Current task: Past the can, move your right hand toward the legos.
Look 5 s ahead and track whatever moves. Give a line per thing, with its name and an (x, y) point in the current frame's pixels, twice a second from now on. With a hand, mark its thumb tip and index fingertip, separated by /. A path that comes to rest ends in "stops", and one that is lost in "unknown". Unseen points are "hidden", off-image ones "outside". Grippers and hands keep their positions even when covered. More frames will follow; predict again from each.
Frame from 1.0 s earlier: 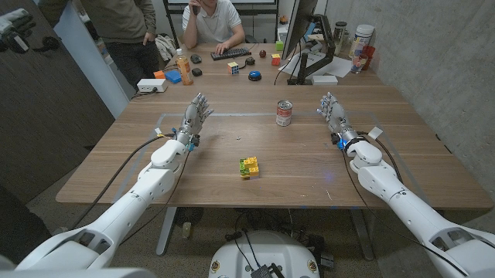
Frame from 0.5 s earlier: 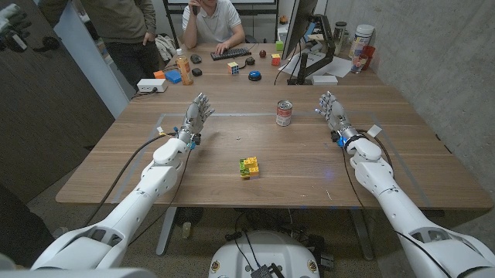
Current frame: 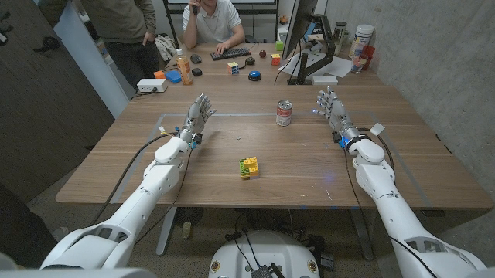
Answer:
right robot hand: (313, 111)/(328, 87) (317, 110)/(327, 88) (312, 112)/(319, 91) (293, 119)/(302, 98) (274, 125)/(284, 106) (255, 137)/(265, 114) (244, 149)/(252, 125) (234, 161)/(240, 137) (227, 171)/(232, 147) (228, 173)/(233, 150) (230, 175)/(234, 152)

